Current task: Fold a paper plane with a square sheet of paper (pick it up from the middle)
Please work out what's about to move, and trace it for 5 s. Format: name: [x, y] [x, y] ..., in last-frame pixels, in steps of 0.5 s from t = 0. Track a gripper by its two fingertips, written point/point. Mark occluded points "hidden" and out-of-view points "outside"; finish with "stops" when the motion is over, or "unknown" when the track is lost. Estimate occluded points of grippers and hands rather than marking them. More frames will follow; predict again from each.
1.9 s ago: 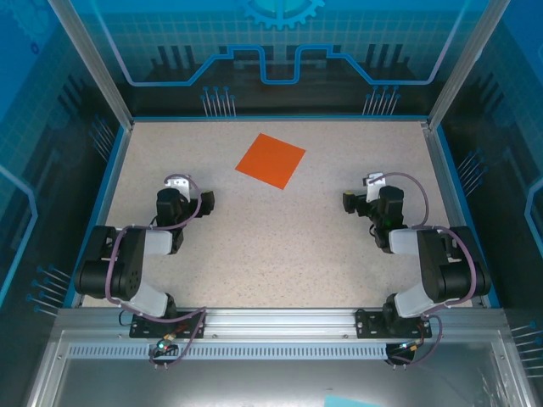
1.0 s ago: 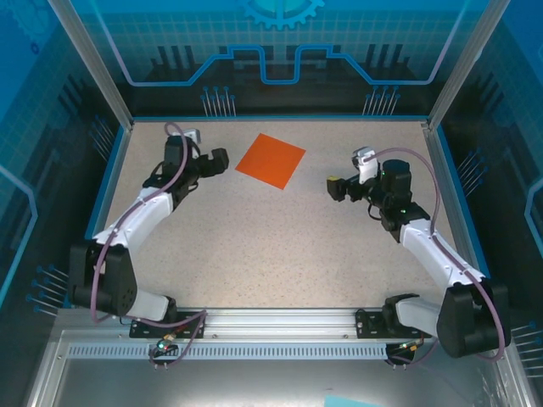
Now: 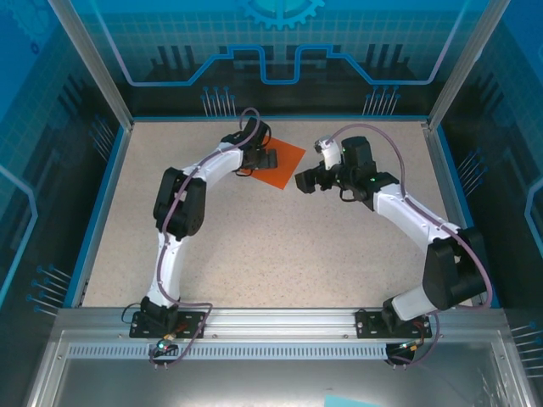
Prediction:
orange square paper sheet: [271, 160] [271, 160] [272, 163] [276, 190] [280, 212] [281, 216] [281, 216] [281, 216] [287, 220] [300, 222] [303, 222]
robot's left gripper: [243, 165]/[269, 163] [249, 172]/[275, 173] [252, 177]/[278, 180] [252, 204]/[280, 208] [261, 236]/[290, 240] [247, 214]/[277, 215] [219, 211]/[248, 206] [205, 213]/[234, 206] [205, 213]/[234, 207] [207, 215]/[235, 209] [219, 216]/[246, 208]
robot's right gripper: [297, 177]/[320, 165] [302, 177]/[326, 169] [310, 180]/[334, 173] [318, 180]/[342, 173] [321, 196]/[344, 191] [311, 209]/[337, 209] [278, 212]/[306, 217] [259, 228]/[288, 232] [272, 239]/[300, 243] [305, 235]/[334, 237] [303, 224]/[333, 226]

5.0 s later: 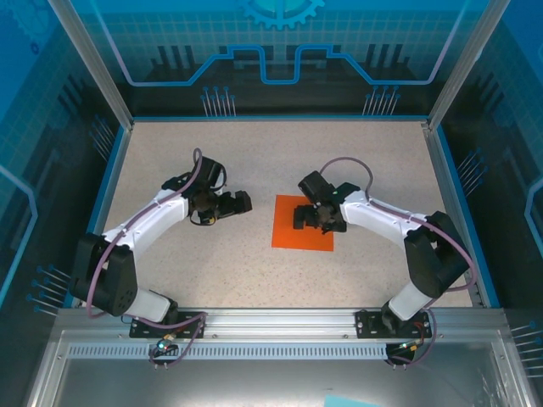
orange square paper sheet: [303, 222] [303, 222] [303, 222] [303, 222] [303, 222] [303, 221] [303, 220] [304, 220] [288, 217] [271, 219] [278, 230]
robot's left gripper: [220, 216]/[247, 209] [231, 220]/[256, 212] [229, 222]/[254, 214] [228, 224]/[254, 217] [227, 227]/[252, 220] [226, 230]/[252, 223] [226, 230]/[252, 223] [226, 230]/[251, 223] [215, 226]/[241, 218] [212, 222]/[237, 213] [223, 224]/[245, 212]
robot's right gripper: [302, 224]/[331, 226] [293, 220]/[321, 222] [289, 220]/[317, 223] [290, 222]/[317, 225] [290, 223]/[315, 225] [291, 222]/[314, 224] [295, 221]/[310, 222] [299, 222]/[307, 222] [287, 218]/[293, 218] [266, 214]/[271, 216] [281, 230]/[286, 232]

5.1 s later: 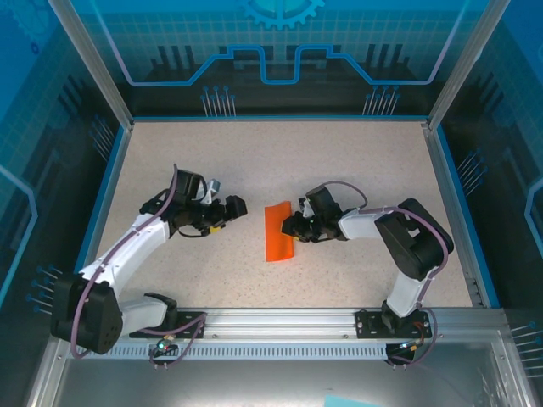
robot's left gripper: [225, 224]/[246, 212] [239, 227]/[260, 216] [245, 228]/[265, 216] [244, 229]/[264, 217] [249, 230]/[268, 218] [259, 231]/[268, 224] [267, 235]/[273, 231] stops
robot's right gripper: [282, 231]/[287, 234] [282, 230]/[287, 233] [283, 230]/[288, 233] [282, 229]/[289, 233] [283, 229]/[289, 233] [283, 230]/[289, 233] [283, 229]/[289, 233] [283, 229]/[289, 233] [283, 229]/[289, 233] [294, 227]/[305, 232] [285, 222]/[288, 223]

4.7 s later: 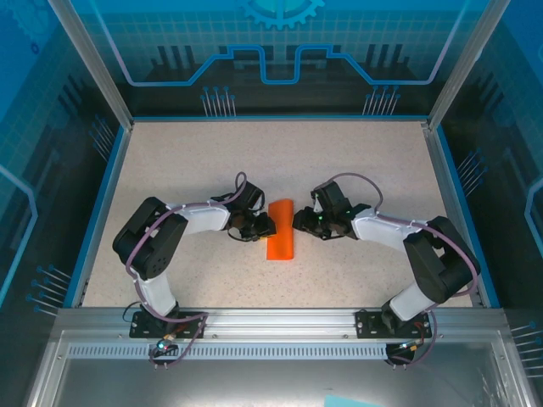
robot's right gripper: [295, 224]/[302, 227] [284, 227]/[287, 228] [287, 228]/[290, 229] [289, 229]/[292, 230] [287, 236]/[290, 236] [294, 238]/[297, 238] [289, 236]/[292, 236] [289, 243]/[292, 244] [296, 250]/[299, 250] [286, 251]/[289, 251] [290, 257]/[292, 257]

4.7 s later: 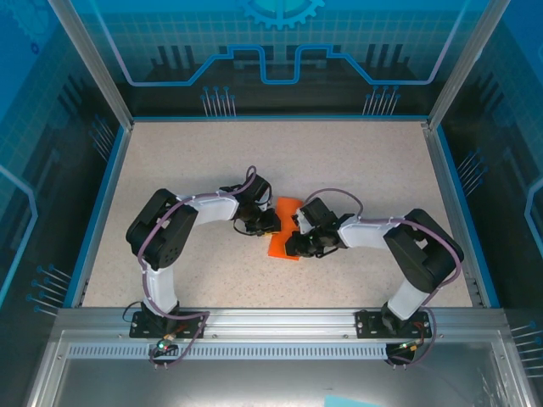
robot's left gripper: [273, 234]/[278, 233] [274, 234]/[279, 233] [274, 234]/[279, 233] [274, 233]/[279, 232] [273, 233]/[278, 232] [270, 236]/[276, 235] [276, 243]/[281, 242] [274, 246]/[279, 246] [271, 243]/[277, 244] stops
robot's right gripper: [287, 253]/[290, 253] [292, 260]/[295, 260] [295, 242]/[298, 243] [291, 227]/[294, 228] [290, 231]/[292, 231] [289, 231]/[291, 232] [288, 232]/[291, 233] [287, 232]/[291, 233] [291, 223]/[295, 224] [290, 217]/[294, 218] [288, 222]/[292, 223]

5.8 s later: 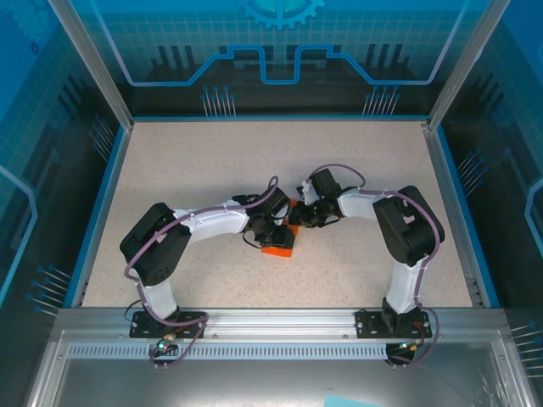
robot's left gripper: [280, 246]/[289, 247] [282, 248]/[288, 249] [279, 249]/[285, 250] [279, 248]/[285, 249] [281, 246]/[286, 247] [282, 245]/[287, 246] [282, 245]/[287, 246] [282, 245]/[288, 246] [278, 242]/[287, 244] [276, 234]/[282, 235] [267, 237]/[279, 238]
robot's right gripper: [288, 223]/[292, 224] [288, 223]/[292, 224] [289, 220]/[293, 221] [293, 215]/[297, 216] [296, 207]/[301, 208] [297, 203]/[301, 204] [303, 194]/[307, 195] [296, 208]/[300, 208] [291, 220]/[296, 221] [289, 228]/[293, 229] [287, 241]/[291, 241]

